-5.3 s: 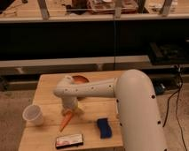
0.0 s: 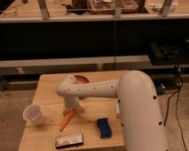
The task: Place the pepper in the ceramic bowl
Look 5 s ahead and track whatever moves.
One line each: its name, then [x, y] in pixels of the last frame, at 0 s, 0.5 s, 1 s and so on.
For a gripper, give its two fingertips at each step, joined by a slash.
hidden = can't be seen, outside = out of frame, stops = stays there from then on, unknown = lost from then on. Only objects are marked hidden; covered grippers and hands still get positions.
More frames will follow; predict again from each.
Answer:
robot's right gripper: [81, 109]/[64, 113] [81, 109]/[64, 113] [81, 108]/[64, 113] [81, 108]/[64, 113] [82, 109]/[64, 113] [82, 111]/[64, 111] [82, 114]/[64, 111] [82, 116]/[65, 110] [79, 117]/[61, 112] [77, 117]/[61, 113] [71, 116]/[65, 115]

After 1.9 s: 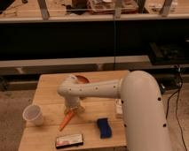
orange pepper: [67, 120] [67, 120] [67, 120] [67, 120] [67, 120] [67, 120] [67, 120] [67, 121] [69, 120] [71, 116] [74, 108]
robot's right gripper: [82, 109]/[64, 113] [82, 110]/[64, 111] [81, 113]/[64, 111] [83, 116]/[66, 110] [79, 116]/[62, 111] [78, 117]/[61, 113] [72, 117]/[64, 115] [70, 116]/[66, 115] [69, 116]/[66, 115] [70, 110]/[67, 109] [74, 101]/[70, 100]

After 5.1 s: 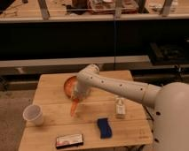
orange pepper: [74, 106] [81, 102] [86, 96] [88, 91] [87, 87] [86, 84] [85, 84] [84, 84] [83, 84] stops
robot's right gripper: [75, 100]/[72, 99] [83, 97]/[80, 96] [89, 91]/[86, 90] [91, 83]/[88, 82] [96, 80]/[88, 76] [90, 81]/[86, 79] [88, 79]/[87, 79] [87, 80]/[86, 79] stops

